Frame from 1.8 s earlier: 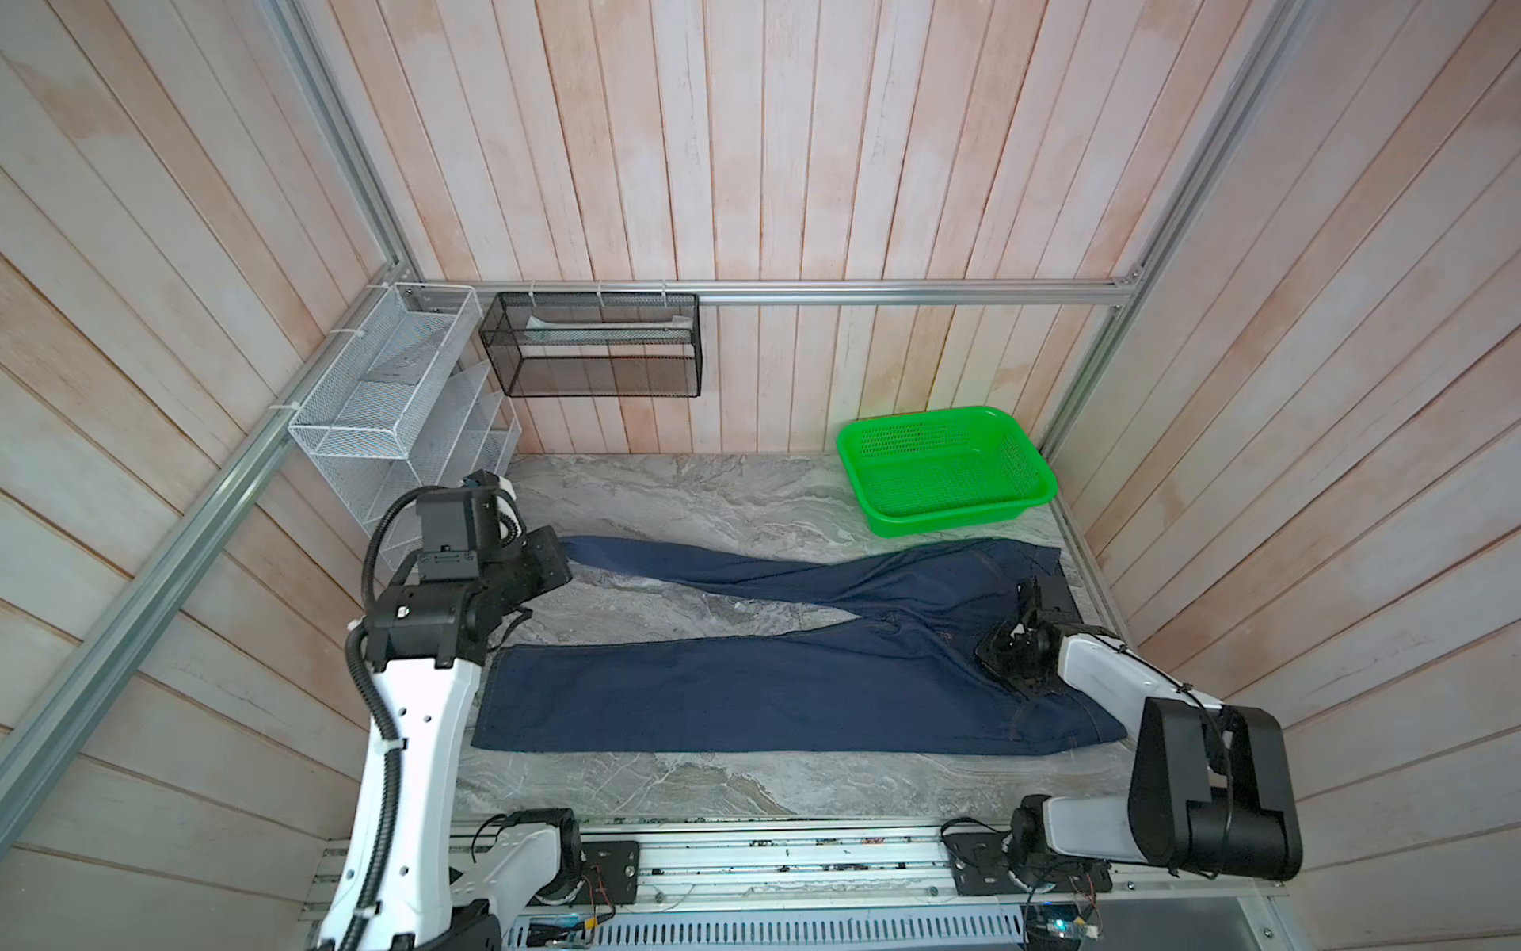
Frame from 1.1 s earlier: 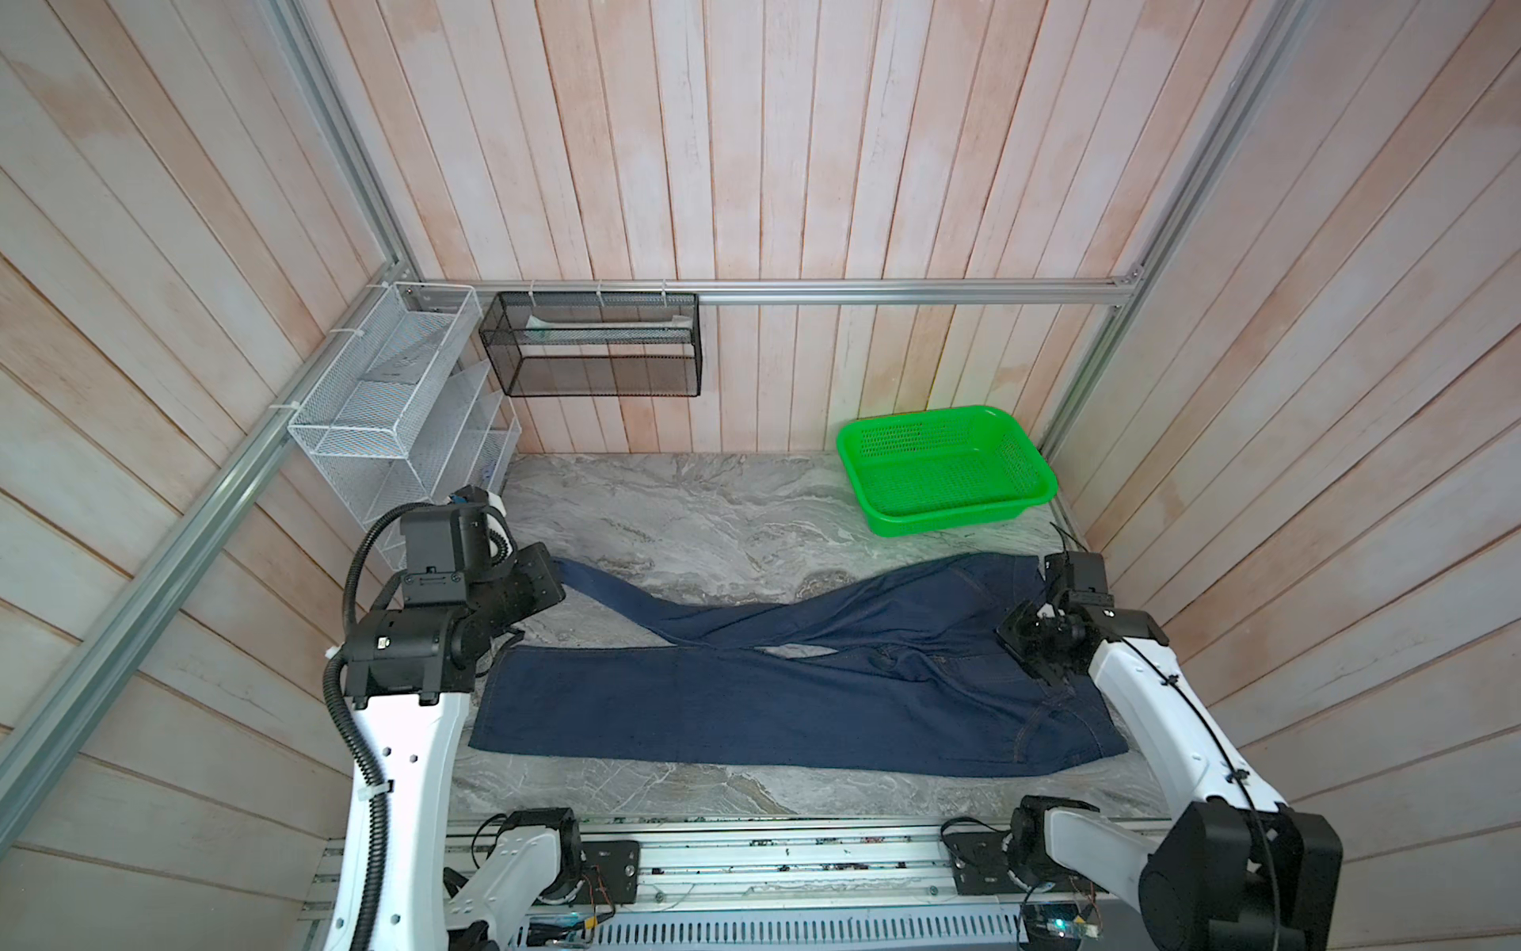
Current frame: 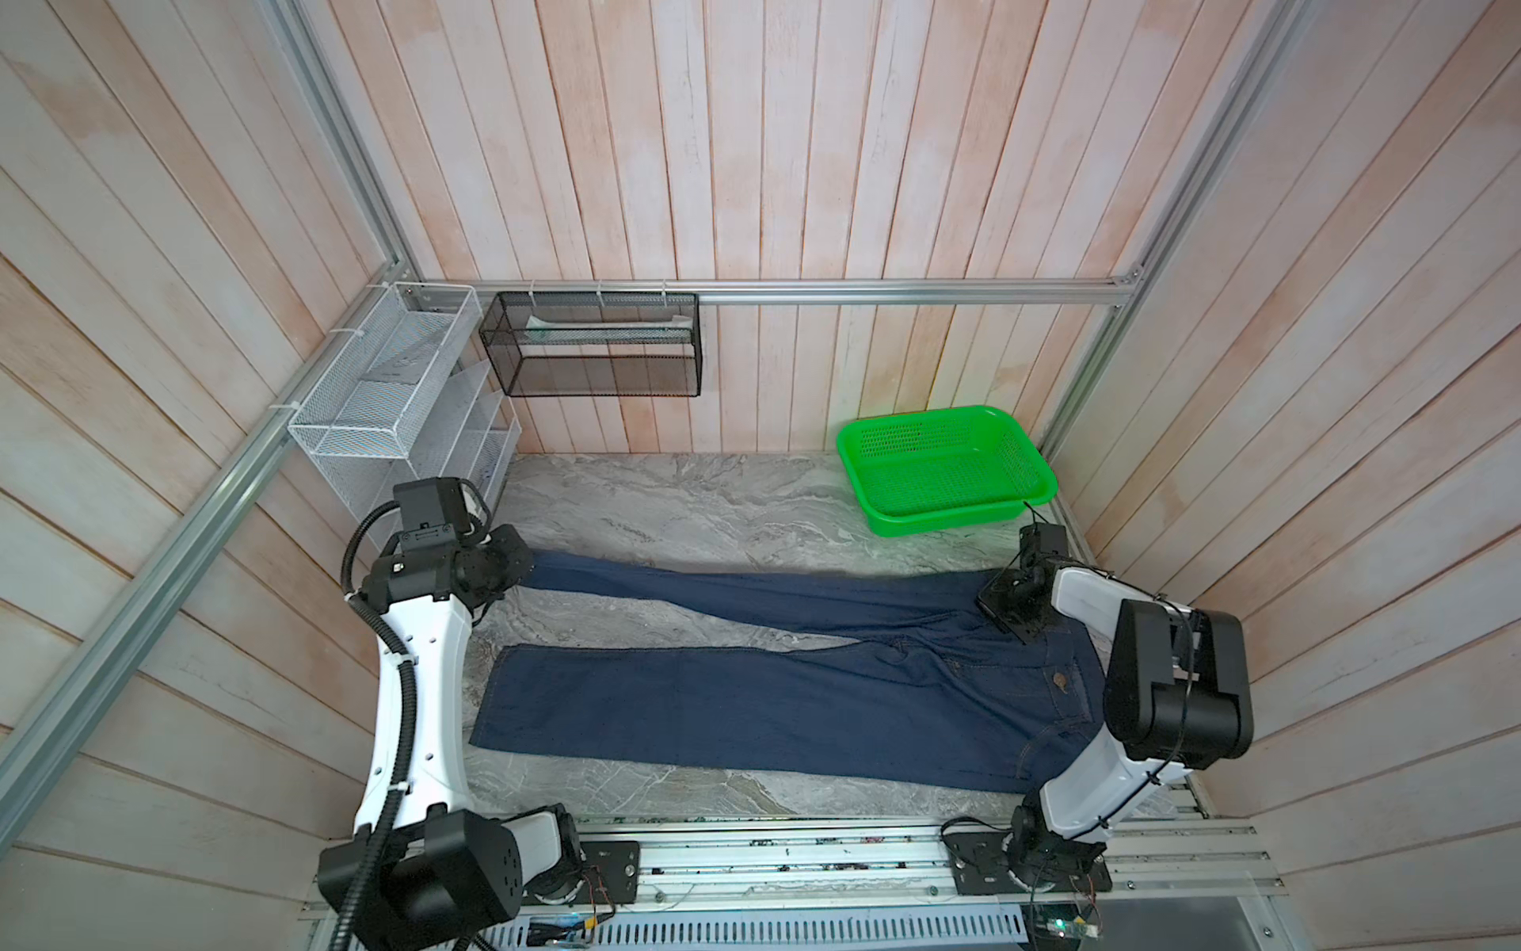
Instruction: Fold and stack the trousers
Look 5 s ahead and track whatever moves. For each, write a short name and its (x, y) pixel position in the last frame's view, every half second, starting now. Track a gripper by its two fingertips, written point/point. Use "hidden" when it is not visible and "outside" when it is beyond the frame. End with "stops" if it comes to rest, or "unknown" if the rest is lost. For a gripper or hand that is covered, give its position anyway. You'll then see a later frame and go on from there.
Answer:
robot's left gripper: (514, 563)/(516, 561) (547, 549)/(549, 548) (552, 526)/(553, 525) (550, 510)/(571, 495) (535, 535)/(568, 512) (562, 572)/(589, 549) (566, 550)/(567, 550) (549, 542)/(562, 536) (543, 556)/(566, 546) (568, 590)/(573, 588) (560, 569)/(565, 567)
robot's right gripper: (989, 618)/(990, 619) (987, 612)/(987, 612) (988, 611)/(989, 611) (985, 604)/(991, 609) (957, 556)/(978, 567) (946, 577)/(967, 587) (947, 582)/(968, 592) (948, 583)/(968, 593) (961, 586)/(982, 597) (981, 581)/(994, 590) (999, 578)/(1017, 591)

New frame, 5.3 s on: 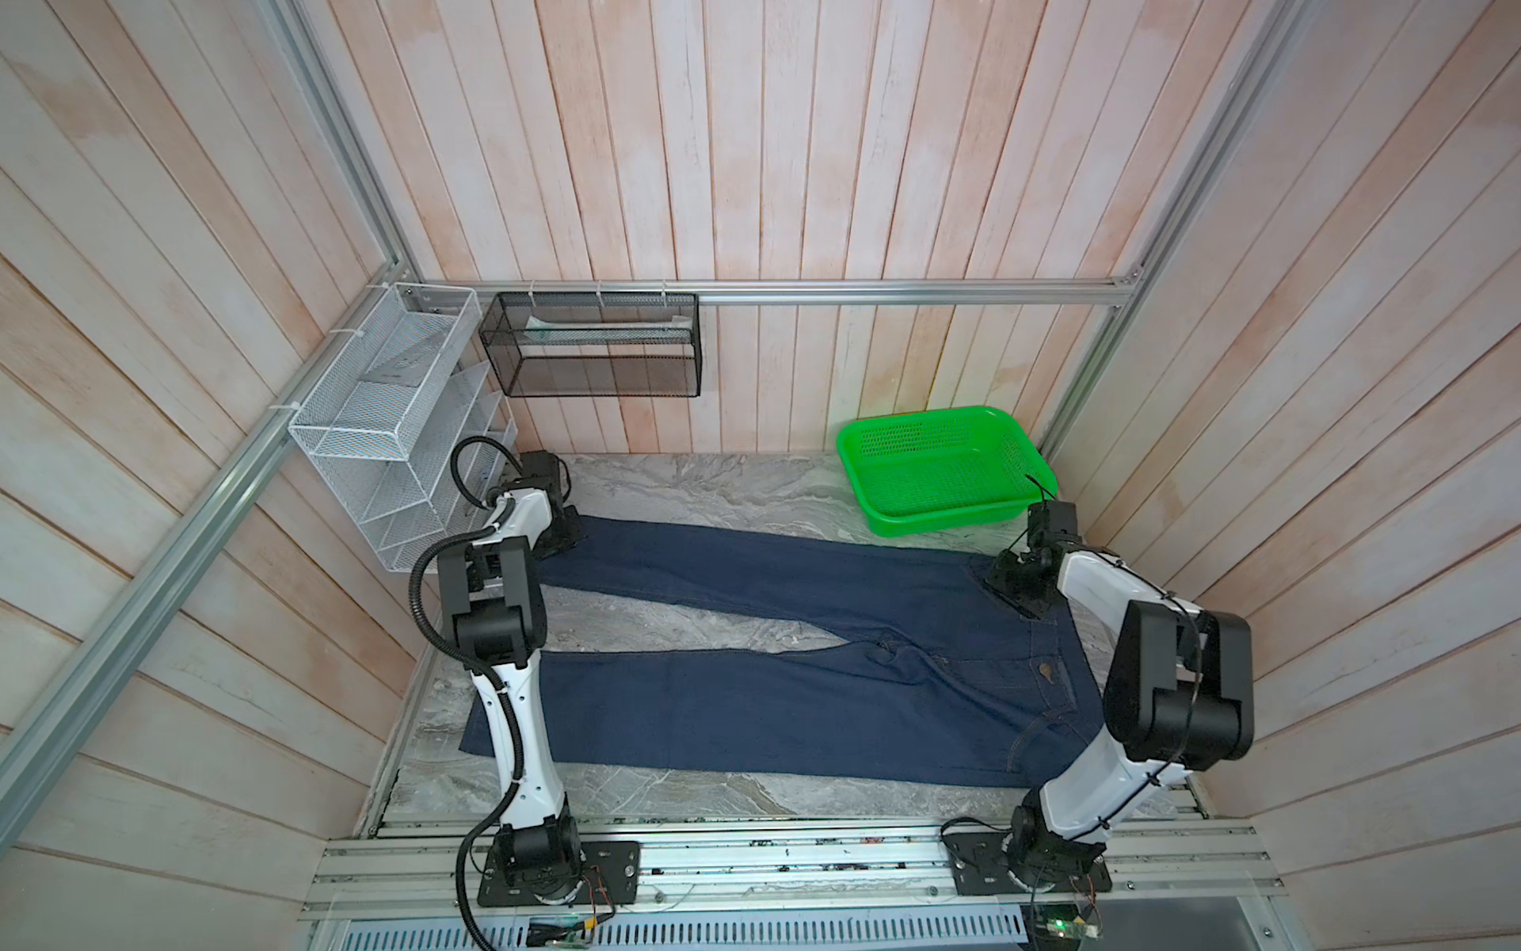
robot's left gripper: (560, 549)/(566, 547) (591, 553)/(610, 545) (586, 555)/(604, 547) (580, 557)/(611, 543) (556, 557)/(597, 537) (566, 609)/(606, 587) (547, 573)/(591, 551) (563, 555)/(604, 534) stops
robot's right gripper: (987, 584)/(1010, 599) (993, 598)/(1009, 610) (1002, 577)/(1018, 590) (1009, 566)/(1031, 585) (1053, 608)/(1075, 635) (1064, 610)/(1082, 635) (1075, 555)/(1095, 574) (1079, 543)/(1097, 558) (1057, 531)/(1062, 535) (1045, 544)/(1058, 555) (1037, 550)/(1054, 565)

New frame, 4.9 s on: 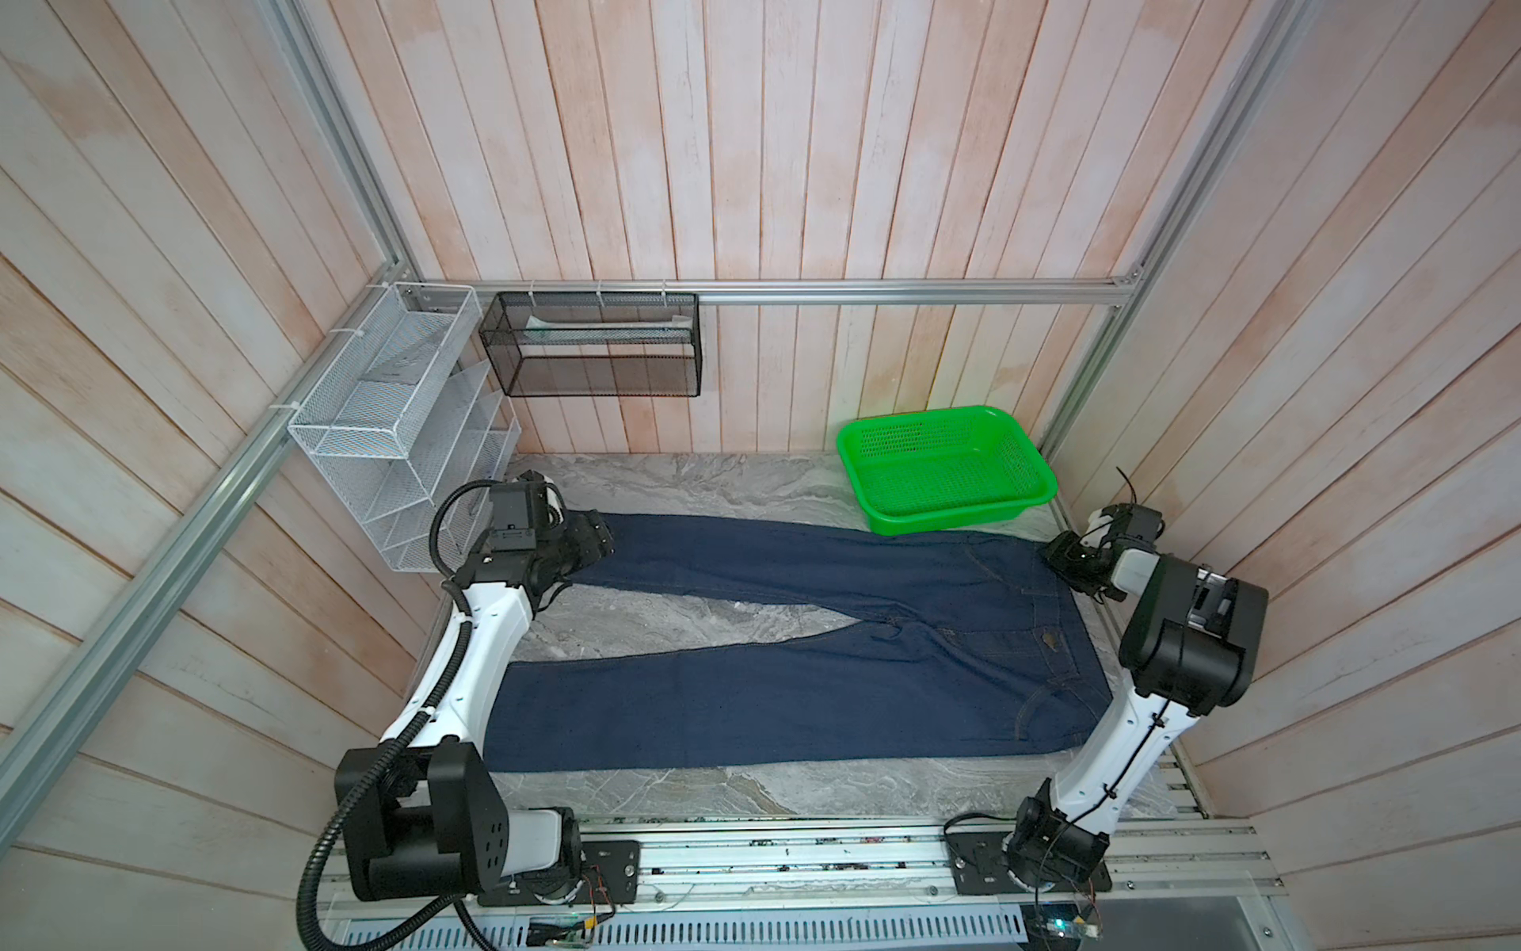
robot's left gripper: (570, 550)/(611, 530) (570, 550)/(612, 530) (570, 550)/(612, 530) (571, 551)/(613, 530) (571, 551)/(613, 530) (571, 548)/(613, 528) (571, 548)/(613, 528) (568, 547)/(611, 526) (573, 530)/(612, 509) (579, 524)/(617, 502) (569, 505)/(604, 488)
robot's right gripper: (1037, 549)/(1054, 563) (1038, 559)/(1039, 560) (1063, 511)/(1064, 512) (1052, 528)/(1070, 536) (1049, 509)/(1070, 520) (1038, 512)/(1057, 523) (1038, 519)/(1044, 523) (1049, 526)/(1050, 526) (1062, 545)/(1062, 545) (1096, 565)/(1097, 565) (1074, 562)/(1074, 562)

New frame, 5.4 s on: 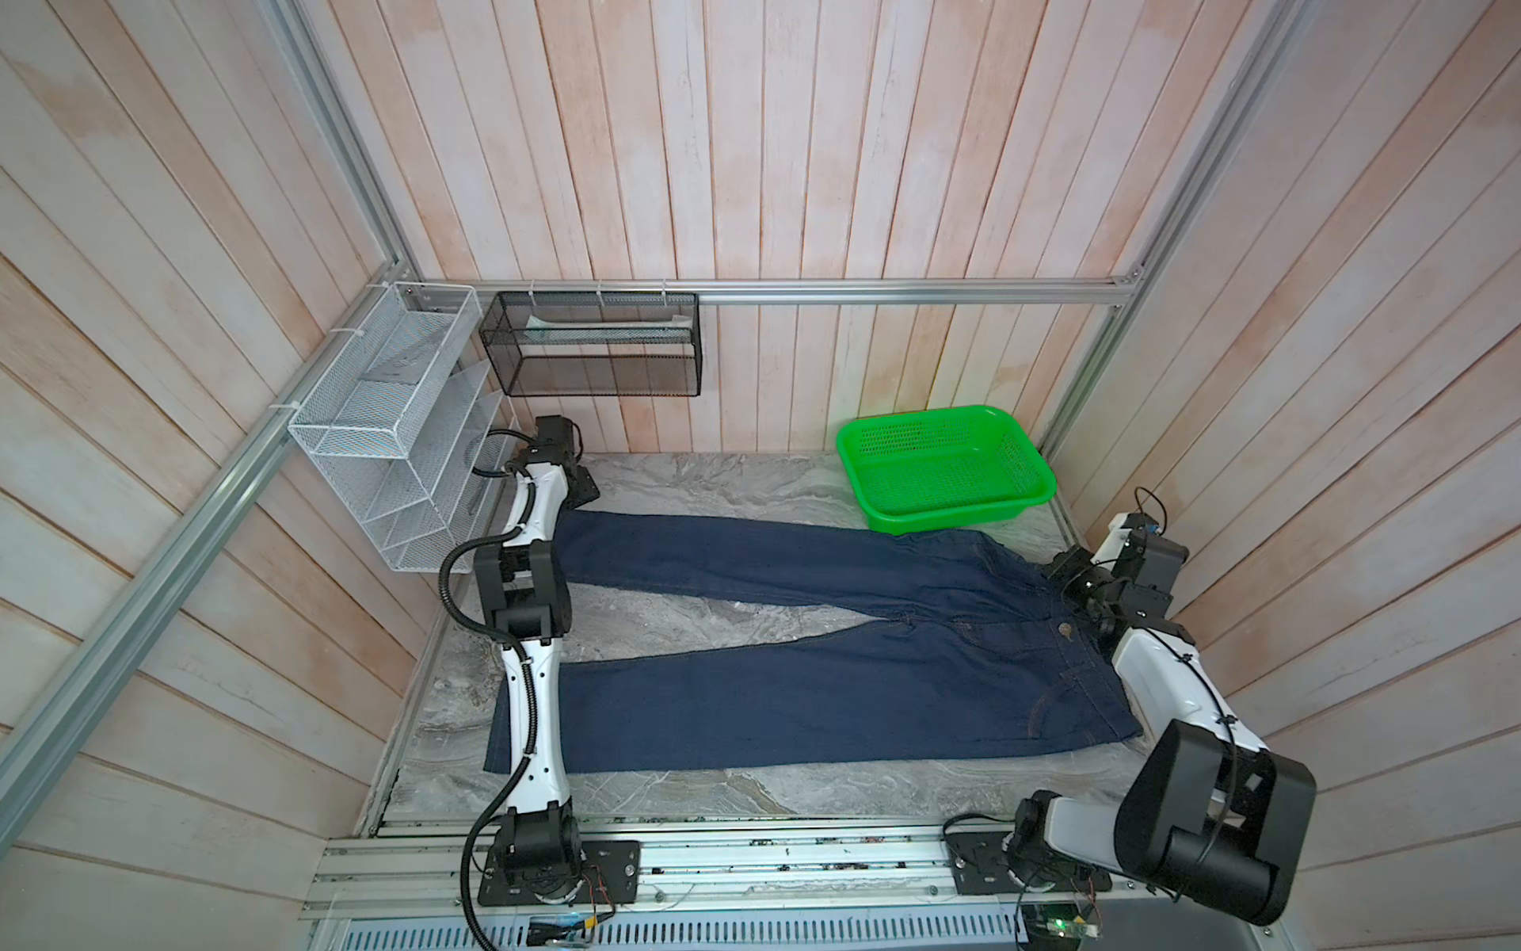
dark blue jeans: (822, 647) (822, 647) (822, 649) (820, 647) (812, 653) (814, 644) (822, 635) (822, 647) (822, 632) (808, 659) (803, 678)
robot's left gripper: (547, 511)/(583, 495) (545, 516)/(576, 504) (563, 518)/(565, 518) (551, 500)/(554, 499) (511, 530)/(513, 528) (503, 499)/(505, 497) (514, 488)/(516, 486) (543, 529)/(545, 528) (512, 456)/(515, 454) (490, 556)/(493, 554) (458, 595)/(461, 593)
robot's right gripper: (1057, 556)/(1058, 556) (1046, 554)/(1047, 554) (1046, 557)/(1046, 557) (1060, 564)/(1061, 564) (1096, 576)/(1097, 576) (1106, 528)/(1106, 529) (1125, 501)/(1126, 501) (1113, 518)/(1113, 518) (1125, 499)/(1125, 500) (1138, 563)/(1139, 563) (1177, 634)/(1178, 635)

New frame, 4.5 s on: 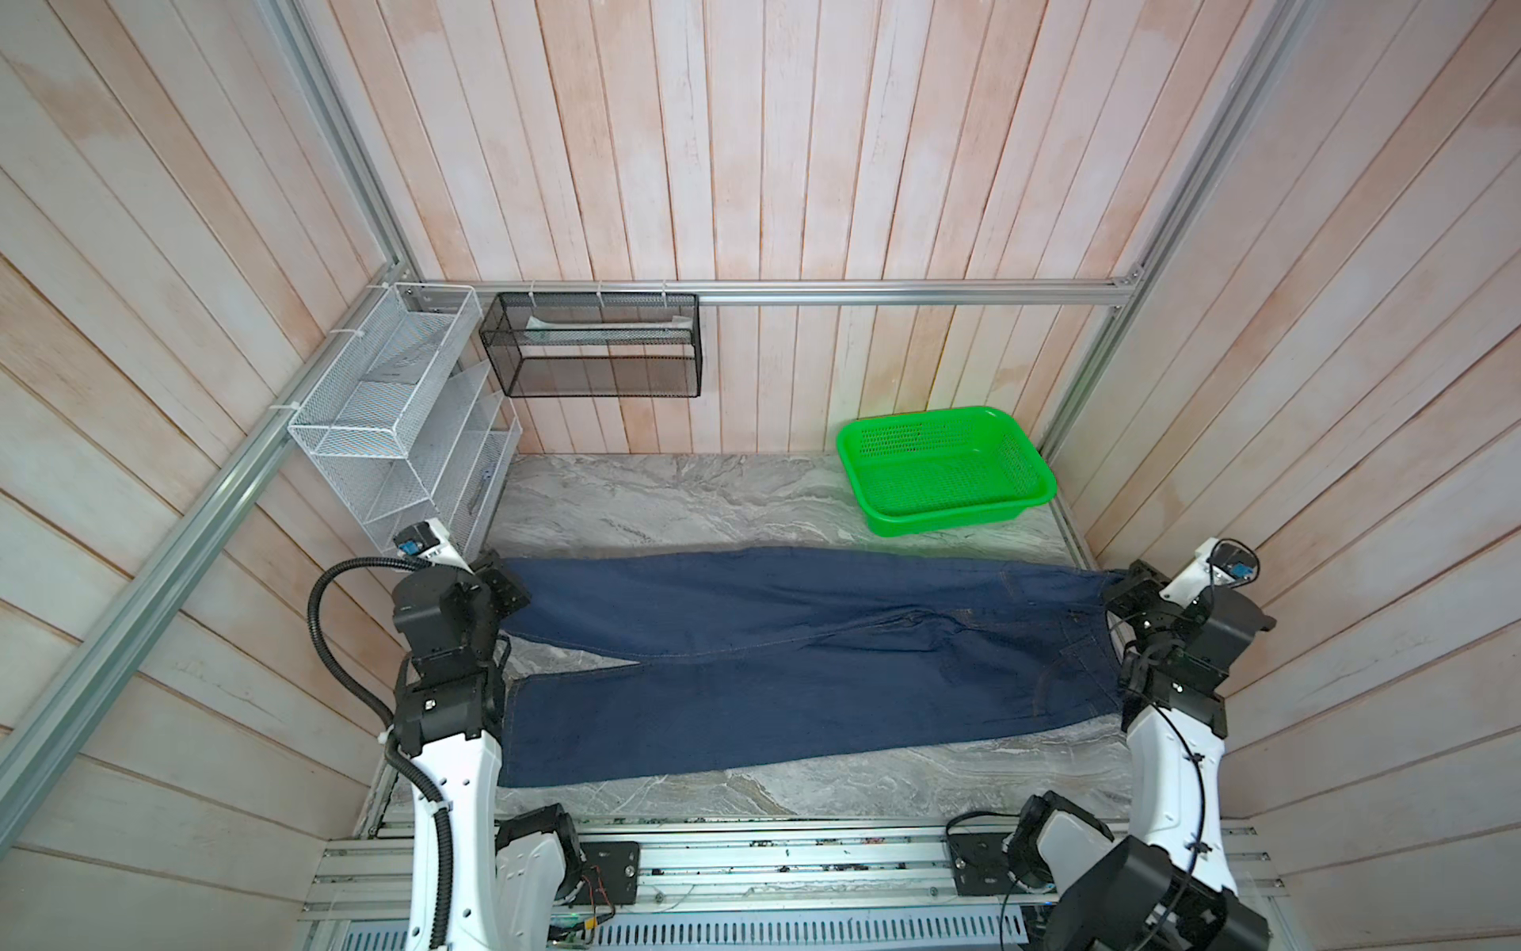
dark blue jeans: (808, 659) (803, 678) (808, 699) (810, 688) (812, 677) (809, 695) (816, 698) (827, 695) stops
robot's left gripper: (490, 556)/(493, 554) (458, 595)/(461, 593) (460, 637)/(463, 635) (464, 640)/(467, 637) (442, 596)/(445, 593) (459, 633)/(461, 631) (458, 663)/(460, 661) (446, 694)/(464, 666) (440, 660)/(461, 631) (558, 648)/(580, 626) (574, 660)/(600, 636)
robot's right gripper: (1138, 563)/(1139, 563) (1177, 634)/(1178, 635) (1187, 690)/(1187, 691) (1171, 681)/(1171, 682) (1191, 566)/(1191, 566) (1166, 627)/(1166, 627) (1173, 665)/(1174, 665) (1165, 677)/(1177, 700) (1150, 627)/(1165, 654) (955, 646)/(964, 657) (925, 653)/(934, 663)

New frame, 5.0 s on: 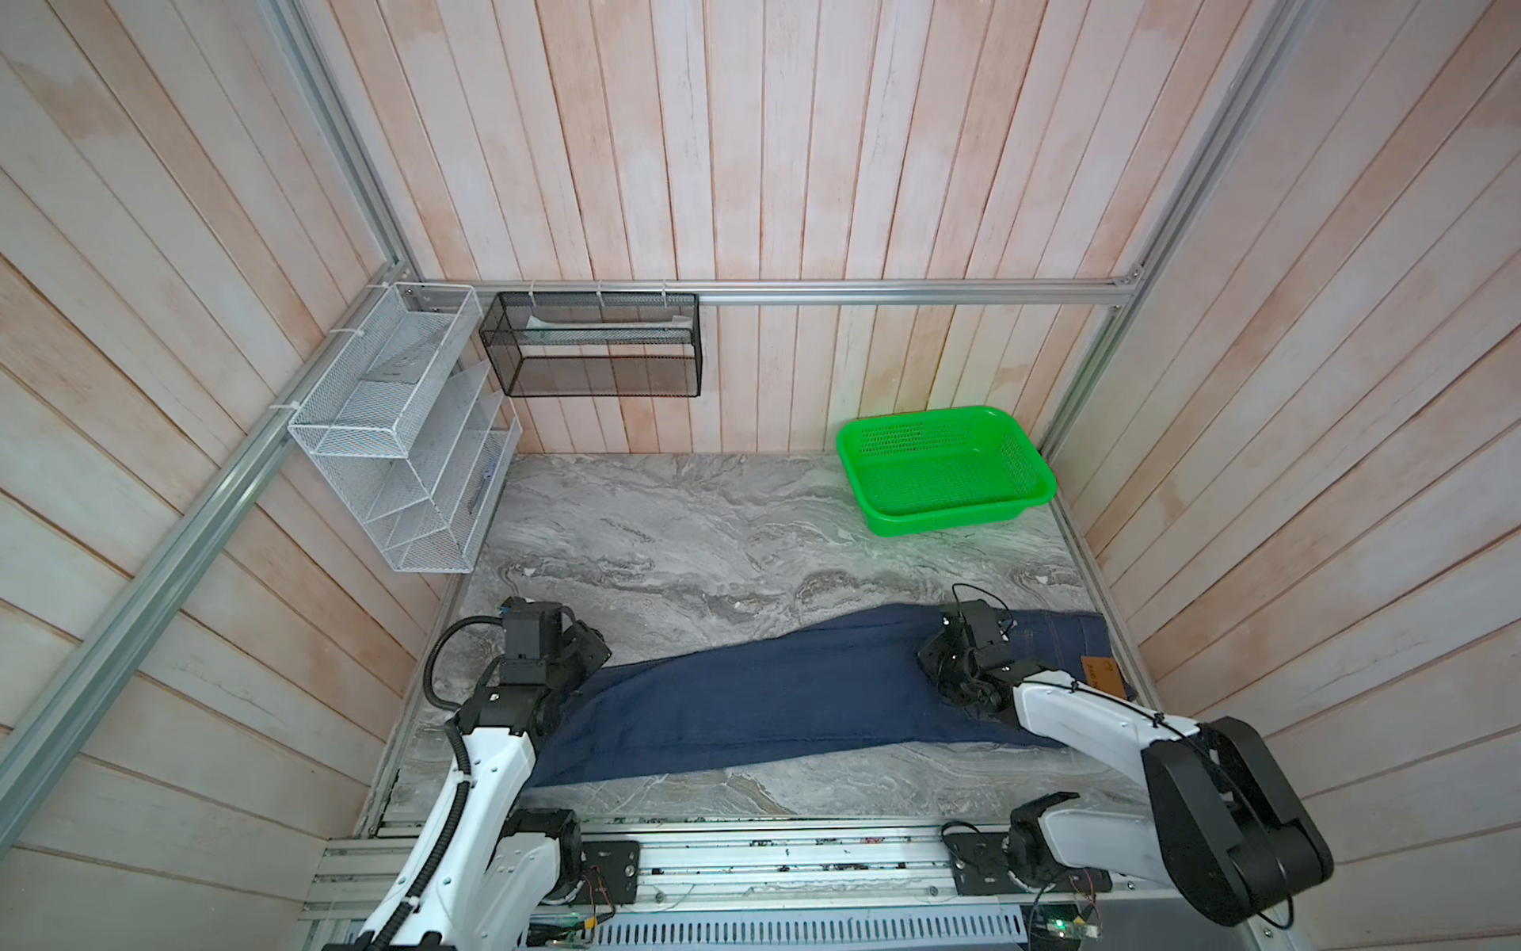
dark blue jeans: (827, 689) (831, 674) (831, 665) (828, 653) (827, 649) (827, 648) (827, 647) (826, 636) stops
robot's left gripper: (574, 660)/(600, 636) (601, 683)/(622, 664) (606, 653)/(624, 636) (586, 600)/(611, 584) (523, 637)/(560, 612) (537, 667)/(565, 650) (545, 639)/(546, 639) (541, 591)/(542, 590) (545, 618)/(551, 615) (527, 632)/(554, 620) (538, 626)/(545, 623)
robot's right gripper: (925, 653)/(934, 664) (942, 632)/(949, 644) (939, 628)/(946, 640) (938, 624)/(945, 636) (934, 626)/(942, 638) stops

